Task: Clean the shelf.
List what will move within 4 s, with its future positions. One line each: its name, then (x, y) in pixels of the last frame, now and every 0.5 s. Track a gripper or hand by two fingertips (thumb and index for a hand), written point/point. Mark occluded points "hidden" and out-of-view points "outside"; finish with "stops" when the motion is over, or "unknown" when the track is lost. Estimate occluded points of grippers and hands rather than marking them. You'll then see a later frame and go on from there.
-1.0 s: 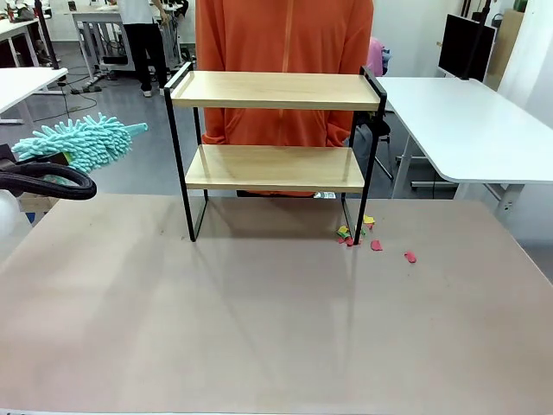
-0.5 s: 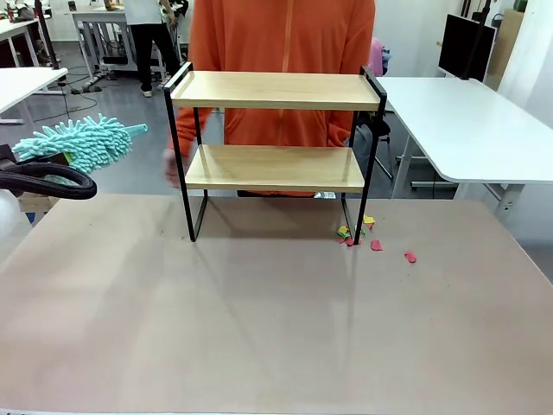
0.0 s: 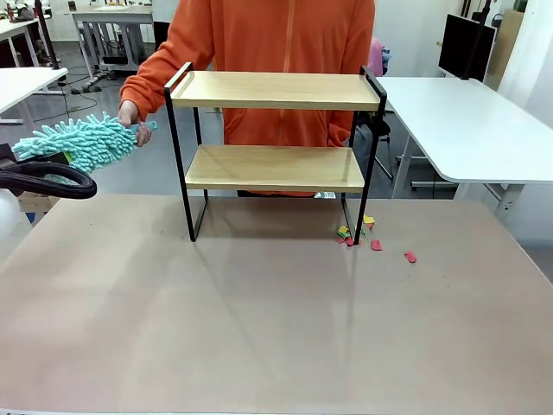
turquoise microfiber duster: (79, 146) (79, 145) (81, 146) (83, 146) (86, 145) (110, 147) (165, 152) (208, 156) hidden
human hand: (127, 126)/(138, 144) (125, 124)/(138, 142) (126, 123)/(139, 141) (128, 121)/(141, 140) (131, 122)/(143, 141) (144, 126)/(154, 144) (172, 134)/(179, 147) (194, 139)/(200, 149) outside
robot's left gripper: (69, 156)/(63, 157) (79, 154)/(46, 159) (55, 125)/(29, 136) outside outside stops

